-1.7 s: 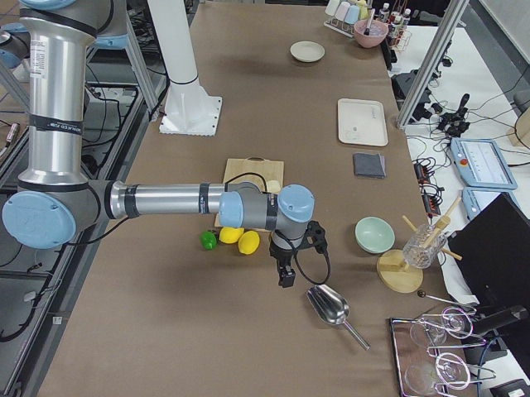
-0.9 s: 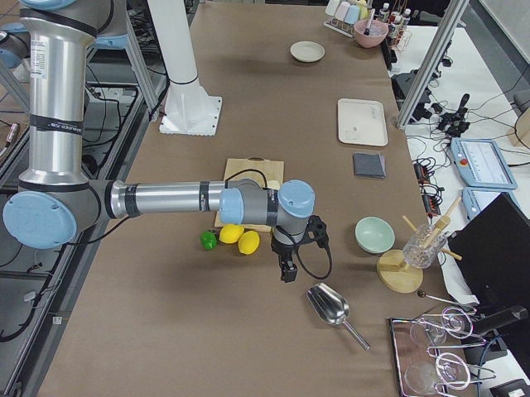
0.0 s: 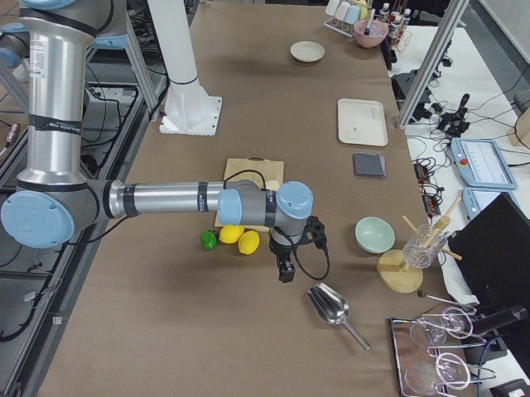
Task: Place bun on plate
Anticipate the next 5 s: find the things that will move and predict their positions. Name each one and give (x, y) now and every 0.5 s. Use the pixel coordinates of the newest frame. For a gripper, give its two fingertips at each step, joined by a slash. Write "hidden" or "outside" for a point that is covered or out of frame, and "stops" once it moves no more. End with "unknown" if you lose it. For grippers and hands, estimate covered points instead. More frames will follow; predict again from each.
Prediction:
robot's left gripper: outside outside outside outside outside/(285, 1) (298, 2)/(295, 9) (308, 18)/(306, 25) (311, 37)/(310, 44) (308, 39)/(306, 46) (306, 42)/(306, 43) (308, 40)/(308, 40)
robot's right gripper: (274, 251)/(282, 278) (274, 250)/(282, 277) (274, 250)/(282, 277) (273, 248)/(281, 275) (271, 247)/(279, 275) (269, 246)/(277, 273) (271, 245)/(278, 273) (270, 247)/(277, 274) (269, 247)/(276, 275) (269, 247)/(276, 274) (274, 240)/(280, 267)

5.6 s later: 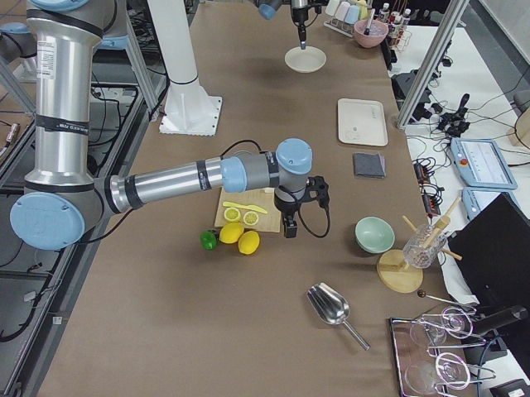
cream round plate: (305, 60) (285, 89) (275, 104) (271, 110) (268, 114) stops
pale bun: (272, 186) (272, 186) (272, 186) (272, 186) (272, 186) (272, 186) (272, 187) (273, 173) (276, 141) (277, 114) (273, 116)
robot's left gripper: (302, 49)/(302, 49) (284, 77)/(284, 78) (273, 96)/(273, 97) (269, 102)/(269, 103) (269, 102)/(269, 103) (270, 102)/(270, 103) (270, 99)/(270, 104) (272, 98)/(272, 103) (289, 78)/(290, 83) (298, 55)/(297, 60) (298, 52)/(297, 57)
robot's right gripper: (282, 211)/(287, 236) (283, 182)/(288, 204) (280, 173)/(284, 193) (272, 169)/(276, 188) (270, 172)/(274, 189) (270, 179)/(274, 194) (272, 183)/(275, 196) (273, 182)/(274, 185) (280, 145)/(280, 147) (277, 113)/(277, 116) (270, 115)/(270, 119)

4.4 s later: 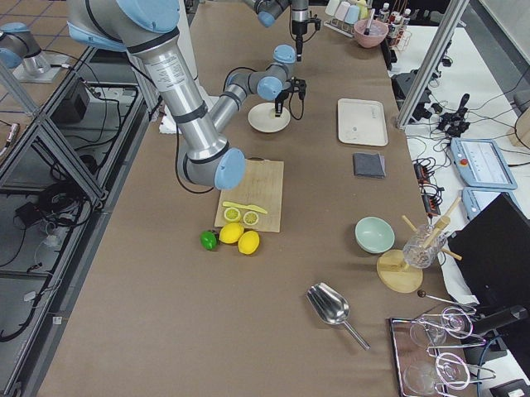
pale bun: (277, 113) (274, 116) (270, 118) stops
robot's left gripper: (297, 57)/(297, 62) (298, 52)/(297, 57) (298, 51)/(297, 56) (298, 51)/(298, 56) (305, 43)/(304, 48) (316, 11)/(312, 19) outside outside stops
robot's right gripper: (277, 115)/(277, 118) (271, 114)/(271, 118) (268, 116)/(268, 122) (270, 109)/(270, 122) (287, 114)/(287, 129) (304, 164)/(311, 183) (301, 234)/(312, 260) (289, 260)/(300, 289) (286, 266)/(296, 295) stops

